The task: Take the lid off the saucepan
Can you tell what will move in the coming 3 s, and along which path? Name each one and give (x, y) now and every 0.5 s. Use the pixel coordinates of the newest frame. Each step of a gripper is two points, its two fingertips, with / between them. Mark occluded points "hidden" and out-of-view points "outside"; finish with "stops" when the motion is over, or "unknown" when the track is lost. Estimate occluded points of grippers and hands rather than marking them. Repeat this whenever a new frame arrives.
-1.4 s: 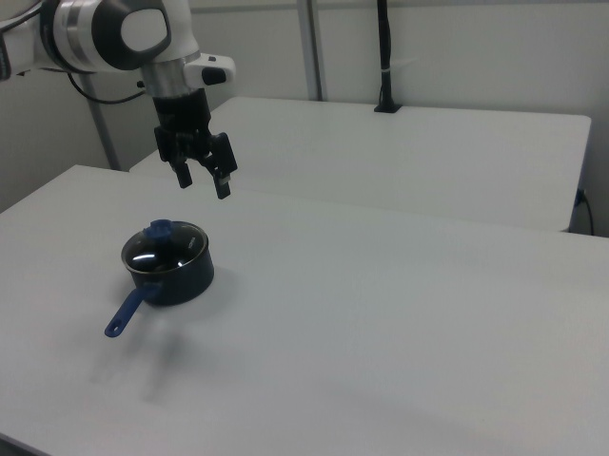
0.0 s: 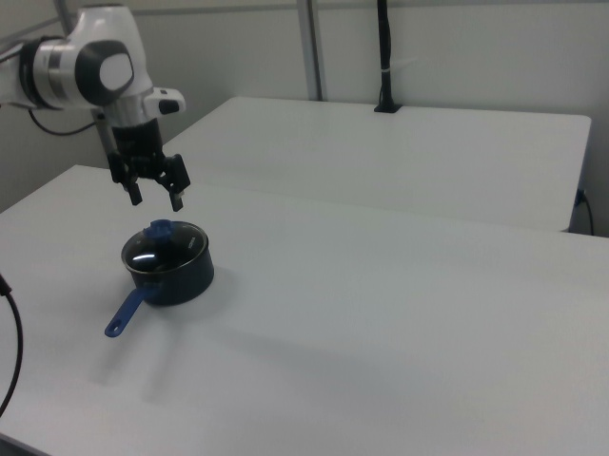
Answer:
glass lid with blue knob: (165, 246) (165, 246) (166, 245) (173, 239) (181, 233) (241, 274) (262, 299)
gripper: (178, 209)/(140, 204) (181, 232)/(145, 226) (173, 237)/(142, 230) (171, 237)/(149, 232) (190, 226)/(167, 221) (251, 265)/(226, 261) (273, 298)/(248, 295)

